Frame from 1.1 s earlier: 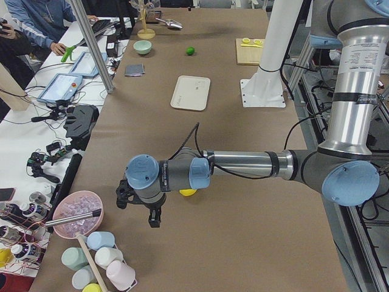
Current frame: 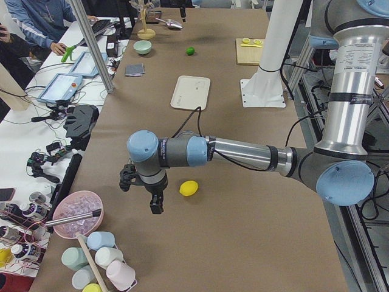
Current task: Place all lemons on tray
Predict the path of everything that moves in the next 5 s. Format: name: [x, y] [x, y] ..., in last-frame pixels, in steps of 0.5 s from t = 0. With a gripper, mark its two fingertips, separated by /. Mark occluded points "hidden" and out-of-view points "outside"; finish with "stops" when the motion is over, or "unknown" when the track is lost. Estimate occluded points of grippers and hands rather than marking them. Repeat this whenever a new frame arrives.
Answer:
yellow lemon: [189, 188] [189, 188] [189, 188] [189, 188] [189, 188] [189, 188] [189, 188] [189, 187] [184, 173] [177, 151] [174, 130]
green lime: [190, 51] [190, 51] [190, 51] [190, 51] [190, 51] [190, 51] [187, 49] [184, 49] [184, 56] [186, 65] [187, 72]
left gripper: [156, 214]/[158, 207] [160, 199]/[161, 193] [168, 195]/[168, 188] [178, 196]/[178, 189] [187, 197]/[187, 190] [188, 200]/[187, 192] [189, 197]/[188, 190] [189, 195]/[188, 189] [184, 180]/[183, 174] [176, 156]/[176, 151] [171, 135]/[173, 130]
right gripper: [184, 22]/[184, 19] [185, 37]/[185, 34] [186, 46]/[186, 43] [188, 50]/[187, 47] [189, 53]/[188, 50] [189, 53]/[188, 50] [185, 51]/[185, 48] [182, 51]/[182, 48] [182, 58]/[182, 55] [183, 67]/[184, 63] [185, 74]/[185, 70]

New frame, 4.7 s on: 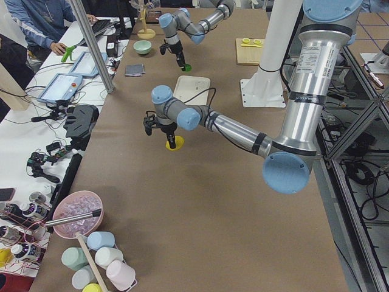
yellow lemon: [175, 143] [173, 122] [171, 102] [177, 92] [184, 85] [185, 89] [185, 94] [185, 98] stops
green lime: [187, 68] [187, 74] [188, 81] stops
left gripper: [173, 148]/[174, 143] [171, 127]/[172, 122] [169, 106]/[170, 102] [175, 96]/[176, 92] [183, 89]/[184, 85] [184, 93]/[185, 88] [184, 97]/[185, 93] [183, 101]/[184, 96] [181, 101]/[181, 97] [175, 117]/[175, 113] [164, 151]/[165, 146]
right gripper: [184, 70]/[184, 66] [185, 76]/[186, 72] [187, 82]/[187, 78] [180, 70]/[180, 66] [171, 54]/[171, 51] [175, 44]/[175, 41] [181, 35]/[181, 33] [185, 27]/[185, 25] [187, 20]/[187, 18] [188, 15]/[188, 13] [189, 13]/[189, 11]

